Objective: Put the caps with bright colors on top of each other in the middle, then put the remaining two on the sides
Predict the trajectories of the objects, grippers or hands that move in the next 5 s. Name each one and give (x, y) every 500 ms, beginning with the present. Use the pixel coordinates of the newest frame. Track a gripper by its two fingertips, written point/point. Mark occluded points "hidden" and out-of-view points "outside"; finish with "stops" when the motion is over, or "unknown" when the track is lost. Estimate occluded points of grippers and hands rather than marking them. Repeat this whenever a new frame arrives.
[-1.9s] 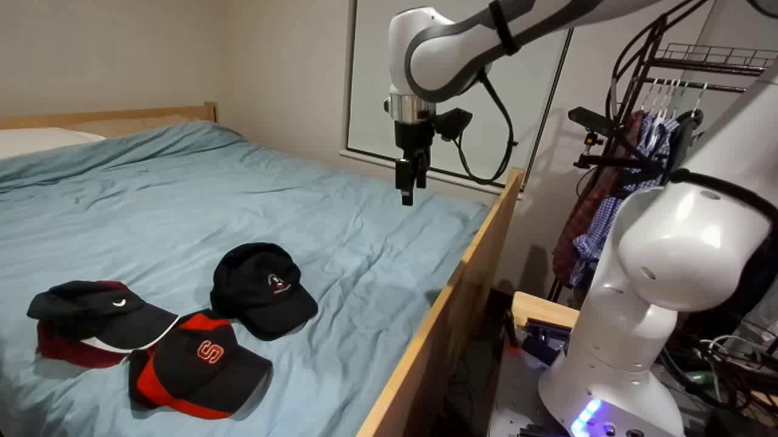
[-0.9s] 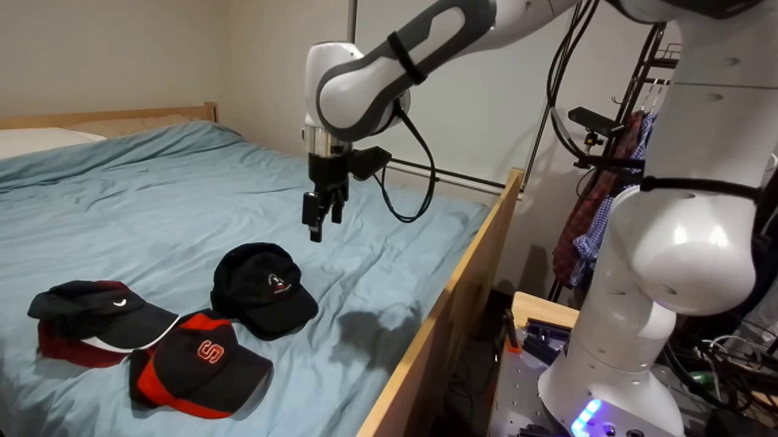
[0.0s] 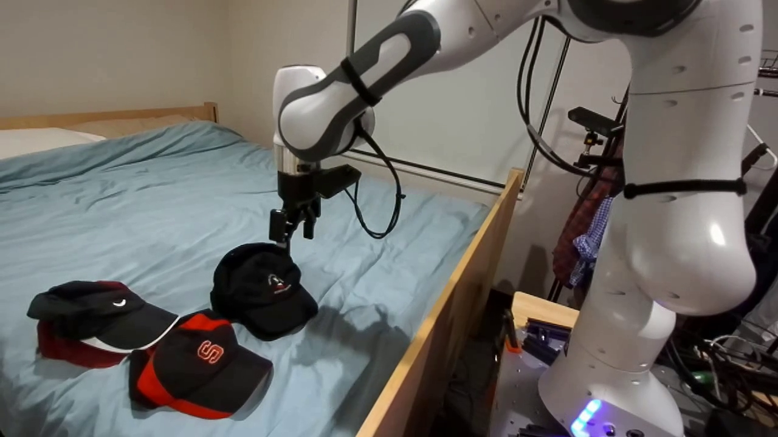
black cap with small white and red emblem: (263, 290) (263, 290) (261, 291) (260, 292) (258, 293) (262, 275) (277, 228) (303, 214) (324, 239) (332, 250) (330, 250)
gripper: (309, 238)/(286, 255) (281, 246)/(253, 261) (268, 256)/(239, 271) (259, 262)/(236, 273) (252, 266)/(244, 270) (246, 260)/(245, 261) (267, 201)/(266, 201) (300, 186)/(299, 187) (325, 214)/(324, 215) (325, 230)/(322, 231) (311, 221)/(296, 229)

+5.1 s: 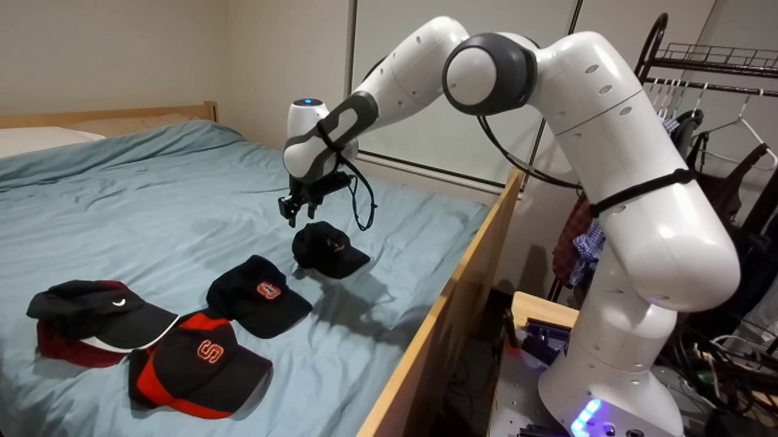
red and black cap with S logo: (198, 367) (198, 367) (198, 367) (198, 367) (198, 367) (198, 367) (197, 369) (196, 370) (200, 344) (208, 304) (236, 286)
black Nike cap with white trim: (102, 316) (102, 316) (102, 316) (102, 316) (102, 316) (102, 316) (101, 316) (101, 316) (101, 311) (102, 305) (113, 300)
gripper: (310, 217)/(293, 225) (291, 203)/(264, 213) (237, 259)/(208, 279) (237, 264)/(209, 284) (221, 302)/(192, 330) (219, 329)/(193, 360) (208, 340)/(194, 358) (196, 345)/(194, 347) (185, 324)/(184, 325) (198, 272)/(197, 273) (240, 262)/(239, 262)

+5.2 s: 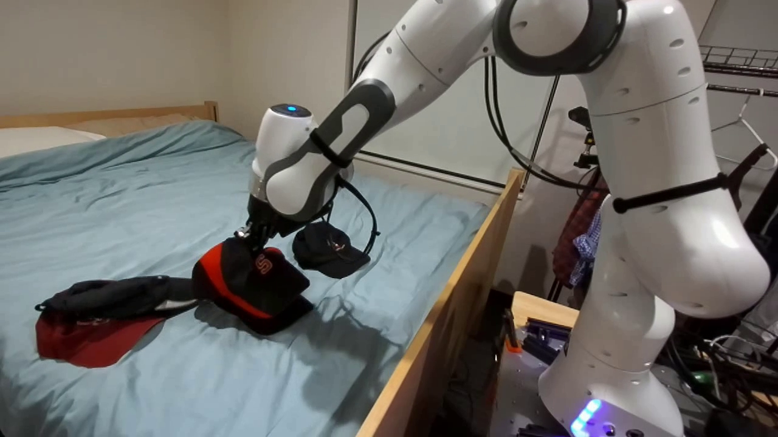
red and black cap with S logo: (249, 282) (271, 279) (270, 300) (270, 299) (260, 303) (264, 299) (268, 295) stops
gripper: (256, 254)/(255, 254) (277, 255)/(276, 256) (276, 278)/(275, 278) (273, 276)/(271, 277) (263, 281)/(249, 291) (276, 278)/(271, 282) (280, 273)/(278, 275) (281, 256)/(269, 270) (245, 250)/(219, 275) (187, 259)/(163, 291) (178, 262)/(158, 294)

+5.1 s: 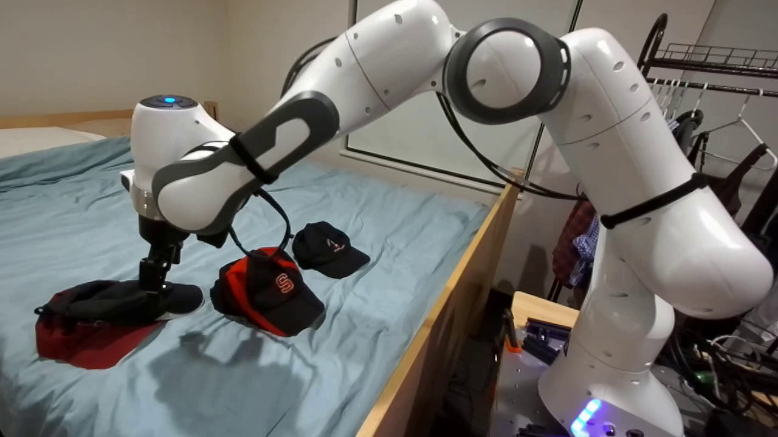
gripper: (174, 263)/(156, 296) (148, 281)/(139, 317) (135, 284)/(131, 321) (133, 290)/(131, 309) (142, 288)/(142, 289) (132, 250)/(131, 252) (121, 266)/(119, 269) (154, 271)/(143, 291) (153, 291)/(142, 326) (153, 302)/(144, 338) (144, 308)/(138, 345)

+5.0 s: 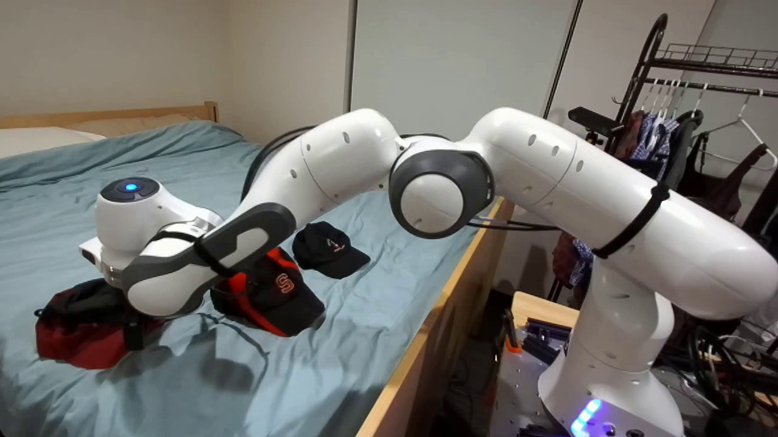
black Nike cap with white trim: (118, 303) (117, 304) (115, 305) (114, 306) (113, 308) (96, 325) (77, 346) (118, 340) (151, 336) (166, 342) (177, 351)
gripper: (144, 308)/(138, 345) (125, 287)/(121, 325) (141, 297)/(139, 330) (140, 307)/(139, 321) (151, 319)/(150, 321) (111, 325)/(110, 326) (105, 346)/(104, 348) (136, 343)/(135, 344) (165, 325)/(163, 326) (179, 329)/(178, 330) (173, 360)/(171, 362)

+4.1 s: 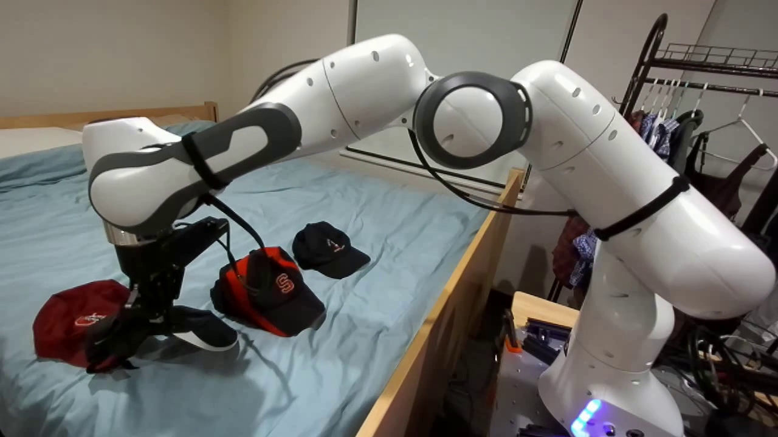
black Nike cap with white trim: (158, 335) (169, 344) (180, 353) (192, 360) (208, 358) (227, 350) (211, 361) stops
gripper: (167, 326)/(166, 328) (179, 334)/(178, 336) (172, 364)/(170, 365) (180, 369)/(178, 371) (188, 371)/(186, 372) (210, 350)/(208, 350) (199, 371)/(172, 371) (198, 366)/(144, 370) (198, 362)/(142, 368) (154, 337)/(98, 338) (149, 332)/(93, 333)

